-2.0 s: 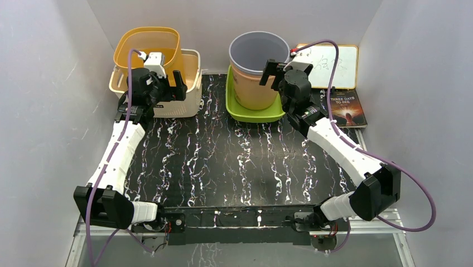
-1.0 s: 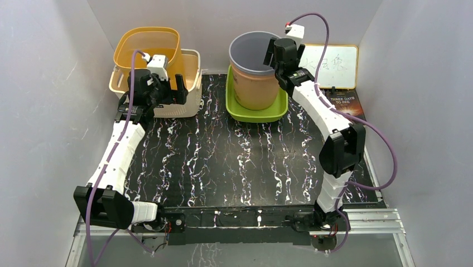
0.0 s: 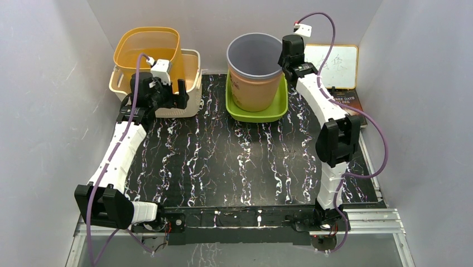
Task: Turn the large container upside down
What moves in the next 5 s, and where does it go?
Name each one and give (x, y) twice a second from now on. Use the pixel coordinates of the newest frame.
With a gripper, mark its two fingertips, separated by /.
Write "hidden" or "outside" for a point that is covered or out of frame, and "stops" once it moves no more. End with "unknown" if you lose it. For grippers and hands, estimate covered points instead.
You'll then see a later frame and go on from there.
grey bucket: (256, 69) (254, 71) (268, 51) (268, 68) (265, 64) (272, 42) (266, 42) (243, 75) (222, 112) (213, 141) (218, 142)
orange bucket: (256, 77) (254, 78) (268, 59) (267, 76) (261, 80) stops
robot's left gripper: (167, 93)/(189, 97) (167, 94)/(189, 98) (166, 94)/(188, 98) (165, 95)/(187, 99) (165, 96)/(187, 99) (163, 94)/(186, 97) (152, 83)/(177, 84) (129, 57)/(159, 54) (129, 65)/(159, 62) (133, 74)/(161, 71) (136, 78)/(164, 76)
robot's right gripper: (286, 56)/(288, 57) (283, 54)/(286, 55) (301, 34)/(303, 35) (298, 50)/(300, 51) (294, 47)/(296, 48) (308, 24)/(310, 26) (312, 13)/(313, 14) (275, 44)/(277, 44) (227, 98)/(229, 97) (227, 110)/(232, 109) (231, 105)/(245, 99)

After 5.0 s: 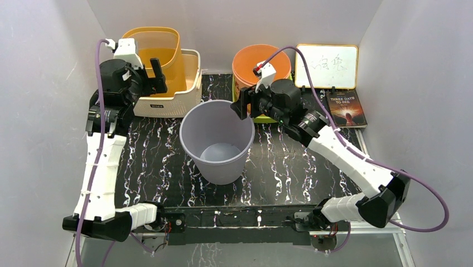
grey bucket: (218, 142) (218, 142) (218, 142) (212, 144) (201, 147) (198, 145) (180, 160) (192, 143) (209, 144) (226, 147) (232, 149)
robot's left gripper: (136, 78)/(164, 76) (141, 84)/(168, 82) (141, 85)/(168, 83) (138, 85)/(166, 83) (121, 69)/(152, 66) (125, 75)/(155, 72) (125, 75)/(155, 72) (127, 75)/(157, 72) (132, 80)/(160, 78) (134, 85)/(162, 83) (142, 107)/(168, 103)
robot's right gripper: (230, 105)/(244, 98) (202, 169)/(207, 151) (203, 167)/(208, 151) (206, 161)/(206, 158) (192, 152)/(193, 150) (210, 136)/(211, 135) (204, 139)/(204, 139) (224, 128)/(224, 129) (245, 137)/(245, 140) (251, 131)/(259, 136) (262, 122)/(274, 126)

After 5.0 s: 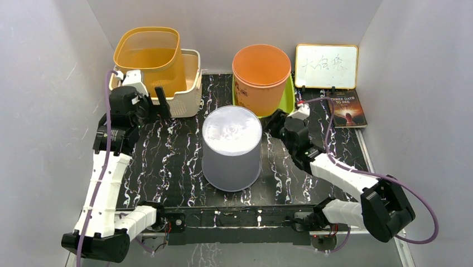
grey bucket: (232, 149) (232, 149) (247, 148) (282, 145) (311, 139) (331, 134) (342, 133) stops
robot's left gripper: (143, 110)/(169, 106) (166, 135)/(188, 130) (188, 150)/(209, 150) (231, 155)/(251, 160) (266, 145)/(284, 153) (289, 148)/(305, 158) (300, 150)/(313, 162) (272, 128)/(289, 144) (191, 68)/(215, 76) (172, 61)/(196, 68) (156, 59)/(177, 64)
robot's right gripper: (263, 118)/(274, 122) (264, 84)/(283, 88) (264, 81)/(287, 84) (283, 53)/(307, 60) (286, 46)/(310, 53) (298, 44)/(322, 52) (300, 44)/(324, 51) (294, 46)/(318, 52) (287, 51)/(310, 56) (284, 56)/(306, 61) (280, 63)/(300, 67)

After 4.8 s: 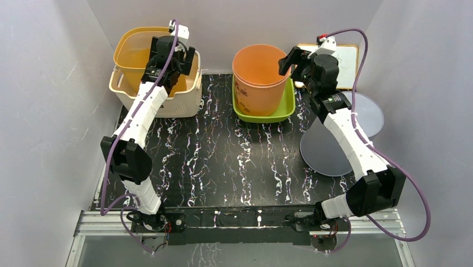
yellow slatted bin: (151, 64) (151, 64) (134, 69) (129, 69) (103, 51) (184, 76) (219, 110) (238, 133) (255, 152) (261, 154) (246, 146)
cream perforated basket: (157, 84) (157, 84) (145, 86) stops
robot's left gripper: (158, 57)/(182, 63) (158, 64)/(176, 69) (167, 73)/(169, 73) (160, 65)/(162, 65) (131, 38)/(133, 38) (178, 65)/(179, 65) (193, 99)/(193, 99) (202, 117)/(202, 116) (227, 131)/(227, 131) (229, 135)/(229, 135) (210, 141)/(209, 140)
robot's right gripper: (280, 60)/(301, 64) (279, 63)/(299, 68) (278, 64)/(298, 69) (278, 65)/(297, 70) (276, 66)/(295, 70) (280, 57)/(300, 62) (280, 56)/(301, 60) (281, 53)/(302, 57) (282, 46)/(304, 51) stops

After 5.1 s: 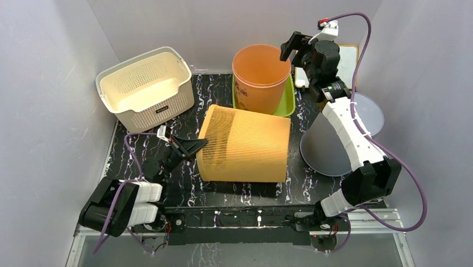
yellow slatted bin: (244, 145) (239, 140) (268, 147) (245, 142) (238, 138) (257, 138) (260, 136) (238, 128) (233, 123) (234, 137) (229, 145)
robot's left gripper: (208, 140)/(207, 139) (205, 132)/(204, 131) (232, 135)/(231, 135) (204, 134)/(203, 134) (194, 130)/(193, 129) (219, 119)/(218, 118) (228, 123)/(227, 122) (192, 129)/(191, 128) (191, 134)/(190, 132) (195, 147)/(195, 144) (197, 154)/(197, 147)
robot's right gripper: (283, 45)/(304, 49) (283, 45)/(304, 49) (283, 45)/(304, 49) (282, 44)/(304, 48) (282, 45)/(304, 48) (282, 45)/(304, 48) (282, 45)/(303, 49) (280, 48)/(301, 52) (277, 60)/(297, 63) stops

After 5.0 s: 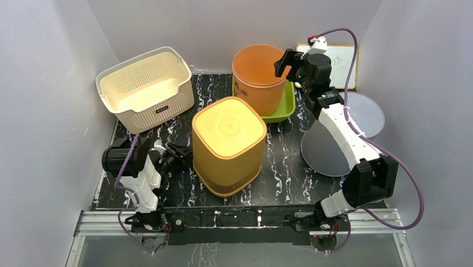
cream perforated basket: (146, 89) (146, 89) (146, 89) (146, 89) (146, 89) (146, 89) (146, 89) (134, 101) (138, 100) (160, 86) (169, 80)
robot's left gripper: (197, 154)/(197, 147) (184, 140)/(190, 132) (167, 120)/(179, 115) (162, 107)/(178, 106) (166, 86)/(182, 90) (170, 90)/(184, 97) (167, 95)/(179, 101) (169, 97)/(170, 98) (171, 91)/(172, 91) (174, 65)/(176, 65) (174, 55)/(175, 54)
robot's right gripper: (276, 63)/(296, 65) (275, 63)/(295, 66) (272, 66)/(291, 69) (267, 67)/(287, 69) (267, 58)/(287, 60) (262, 64)/(282, 66) (262, 65)/(282, 66) (263, 65)/(283, 66) (263, 65)/(283, 66) (264, 65)/(284, 66) (267, 64)/(288, 65)

